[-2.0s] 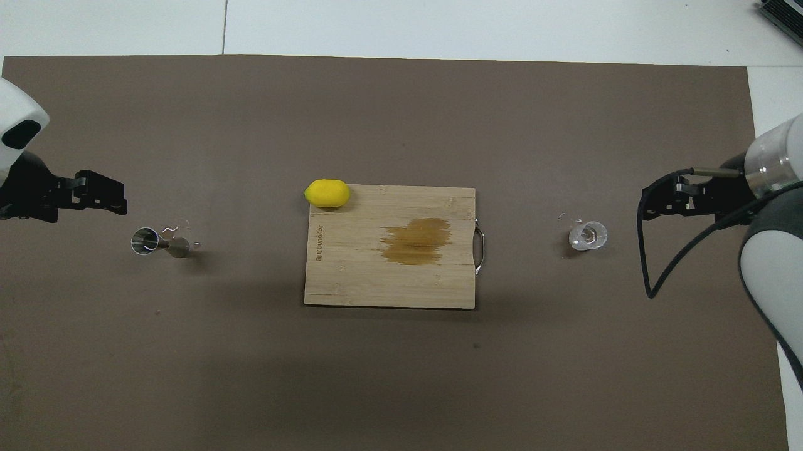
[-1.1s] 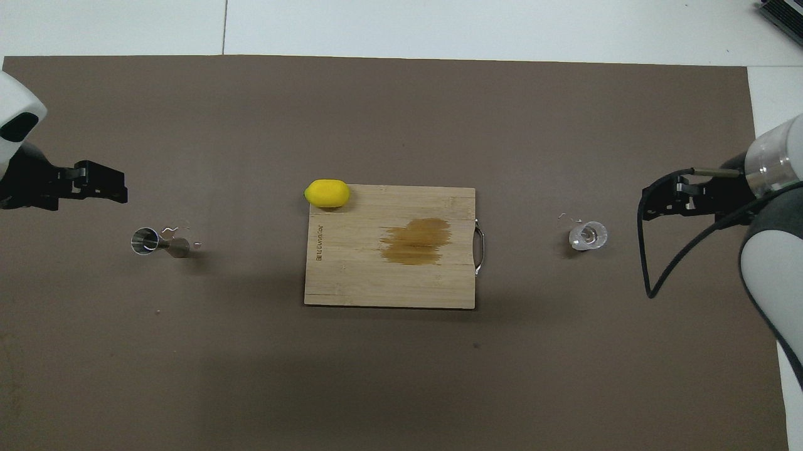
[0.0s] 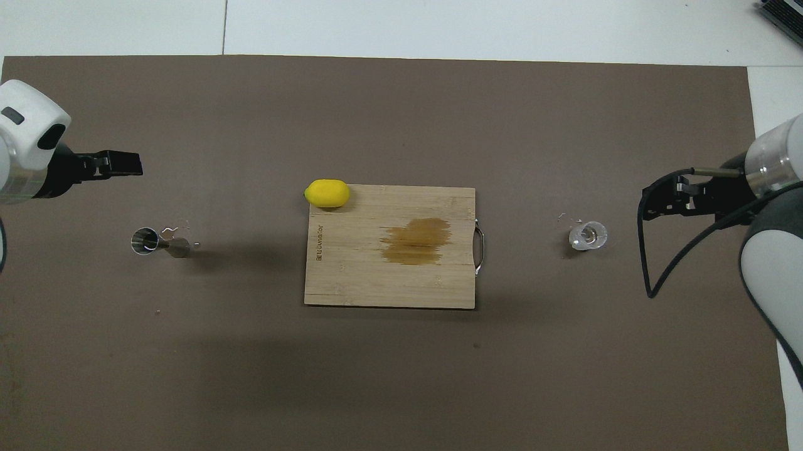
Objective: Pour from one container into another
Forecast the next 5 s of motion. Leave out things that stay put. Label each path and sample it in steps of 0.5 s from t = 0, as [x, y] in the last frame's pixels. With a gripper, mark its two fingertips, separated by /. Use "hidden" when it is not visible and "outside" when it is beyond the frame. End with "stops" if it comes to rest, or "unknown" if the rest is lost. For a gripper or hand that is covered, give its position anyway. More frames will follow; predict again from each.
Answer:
robot's left gripper: [136, 166]/[78, 175] [141, 165]/[83, 172] [141, 164]/[83, 172] [159, 175]/[101, 180] [136, 183]/[82, 177] [124, 191]/[82, 169] [104, 203]/[74, 167] [125, 219]/[105, 182] [115, 231]/[108, 187] [112, 236]/[110, 187] [116, 242]/[114, 193]

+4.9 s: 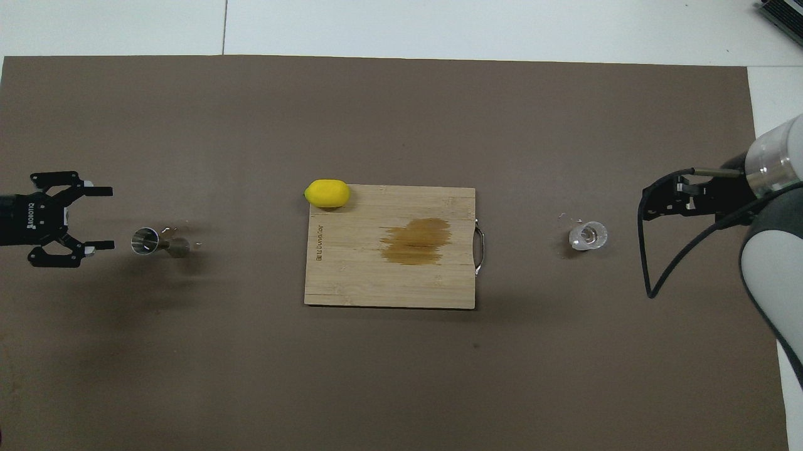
robot's left gripper: [113, 241]/[110, 192] [132, 259]/[130, 211] [151, 271]/[150, 224] [152, 275]/[152, 228] [154, 274]/[153, 229] [157, 273]/[157, 227] [155, 271]/[154, 224] [153, 264]/[152, 224] [152, 256]/[150, 225] [151, 250]/[149, 223] [152, 248]/[150, 222]

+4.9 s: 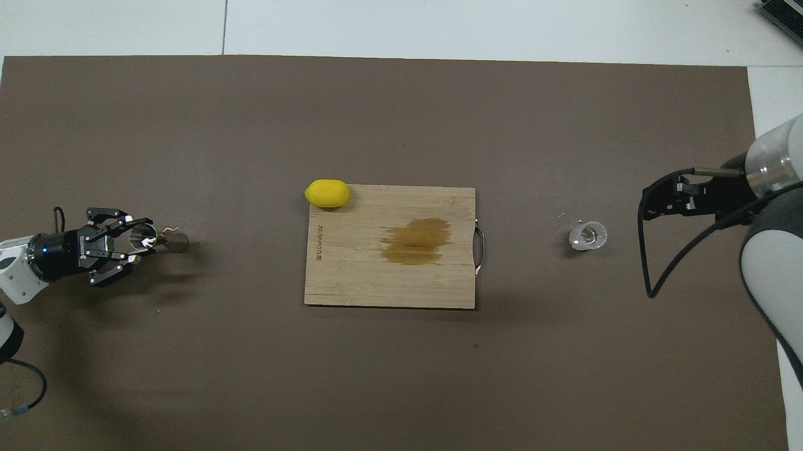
metal jigger: [158, 239] [170, 239] [213, 236] [257, 233] [303, 233] [357, 235] [383, 236] [397, 238] [403, 240] stops
robot's left gripper: [151, 248]/[149, 222] [163, 247]/[163, 221] [205, 239]/[206, 212] [255, 241]/[256, 215] [305, 241]/[302, 214] [367, 243]/[362, 218] [399, 244]/[390, 218] [412, 247]/[402, 221] [418, 249]/[408, 224] [416, 255]/[401, 218] [398, 254]/[379, 210]

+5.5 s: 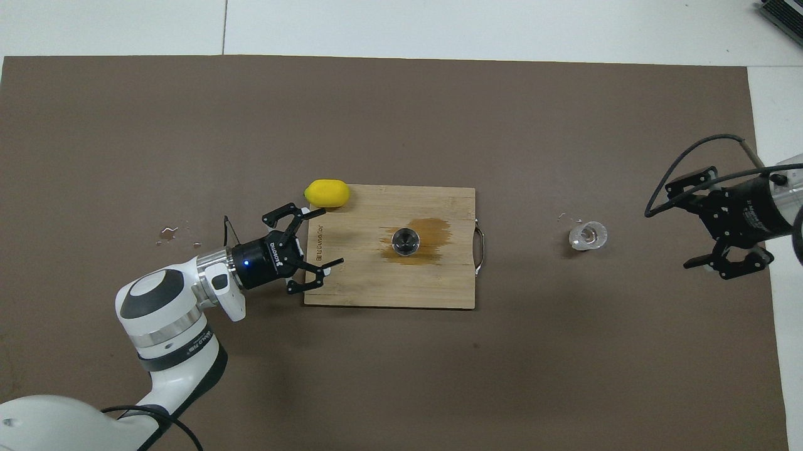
small clear glass: [587, 236] [587, 236] [587, 236] [587, 236] [586, 236] [585, 237] [585, 237] [585, 237] [574, 227] [537, 215] [491, 207]
robot's left gripper: [340, 255]/[323, 210] [276, 266]/[262, 215] [186, 281]/[178, 229] [124, 274]/[124, 221] [58, 248]/[68, 192] [43, 232]/[55, 169] [51, 233]/[46, 169] [69, 239]/[45, 187] [85, 224]/[34, 209] [78, 231]/[25, 221] [73, 219]/[4, 212]
robot's right gripper: [685, 262]/[654, 213] [664, 263]/[648, 215] [636, 266]/[626, 221] [615, 266]/[606, 224] [602, 271]/[594, 228] [592, 266]/[583, 224] [583, 263]/[574, 221] [580, 258]/[572, 223] [575, 242]/[571, 219] [525, 229]/[521, 204] [488, 222]/[484, 196]

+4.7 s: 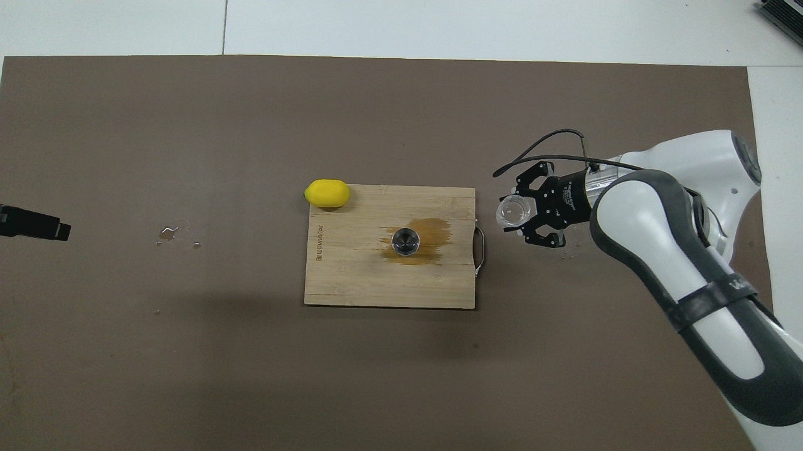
small clear glass: [513, 212] [475, 208] [438, 215] [422, 222] hidden hidden hidden hidden hidden hidden [420, 228]
robot's left gripper: [61, 231]/[1, 223] [75, 224]/[6, 217] [76, 226]/[6, 218] [70, 217]/outside [77, 212]/[6, 205] stops
robot's right gripper: [506, 228]/[502, 202] [469, 222]/[466, 196] [443, 227]/[440, 200] [436, 232]/[429, 205] [438, 229]/[428, 204] [440, 229]/[427, 205] [440, 230]/[427, 207] [442, 229]/[428, 206] [441, 230]/[427, 207] [436, 234]/[423, 211] [434, 239]/[423, 215]

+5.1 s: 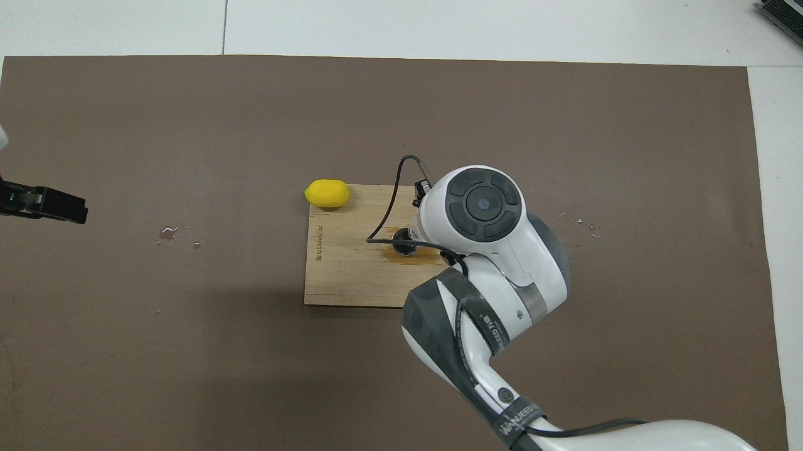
small clear glass: [420, 228] [469, 223] [535, 221] [569, 225] [573, 229] stops
robot's right gripper: [438, 237]/[428, 213] [459, 232]/[453, 207] [526, 235]/[523, 211] [556, 238]/[555, 215] [562, 242]/[561, 219] [582, 246]/[582, 203] [610, 245]/[602, 201] [605, 237]/[569, 206] [652, 224]/[601, 210] [756, 210]/[691, 193] [759, 227]/[691, 214]

